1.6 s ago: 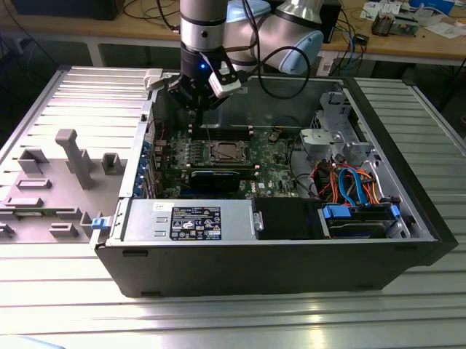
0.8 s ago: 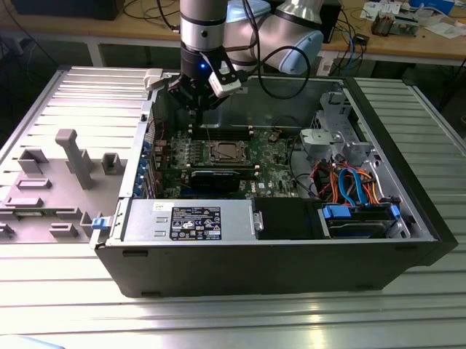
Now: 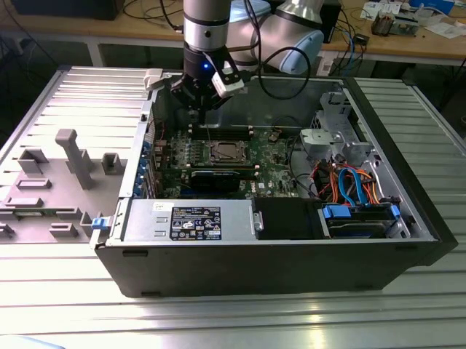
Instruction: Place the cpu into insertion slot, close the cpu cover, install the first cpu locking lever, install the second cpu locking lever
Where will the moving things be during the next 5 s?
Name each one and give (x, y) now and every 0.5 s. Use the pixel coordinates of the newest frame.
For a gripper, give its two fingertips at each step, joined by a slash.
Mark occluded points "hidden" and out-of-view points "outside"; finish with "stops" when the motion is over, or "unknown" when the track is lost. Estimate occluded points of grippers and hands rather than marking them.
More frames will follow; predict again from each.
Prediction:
metal cpu locking lever: (208, 134) (209, 133) (209, 133) (210, 133) (211, 133) (213, 133) (218, 134) (223, 134) stops
gripper: (202, 123)/(202, 123) (203, 123)/(203, 123) (205, 123)/(205, 123) (207, 123)/(207, 123) (208, 123)/(208, 123) stops

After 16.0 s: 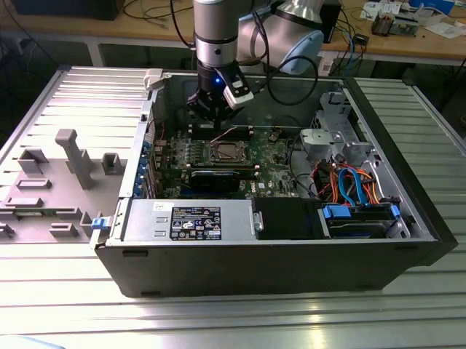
gripper: (218, 132)/(217, 132) (218, 133)/(218, 133) (219, 135)/(219, 135) (222, 137)/(221, 137) (224, 139)/(224, 139) (232, 140)/(232, 140) (235, 140)/(235, 140) (235, 139)/(235, 139) (235, 137)/(235, 137) (235, 134)/(235, 134) (236, 141)/(235, 141)

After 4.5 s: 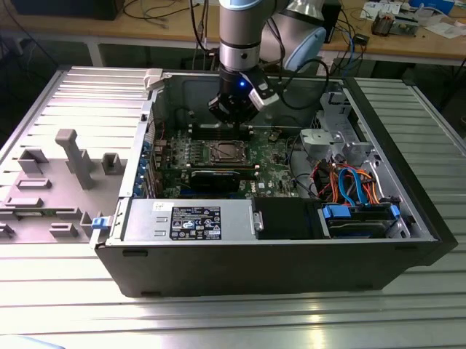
gripper: (235, 134)/(235, 134) (236, 141)/(235, 141) (236, 146)/(236, 146) (236, 150)/(236, 151) (237, 147)/(237, 147) stops

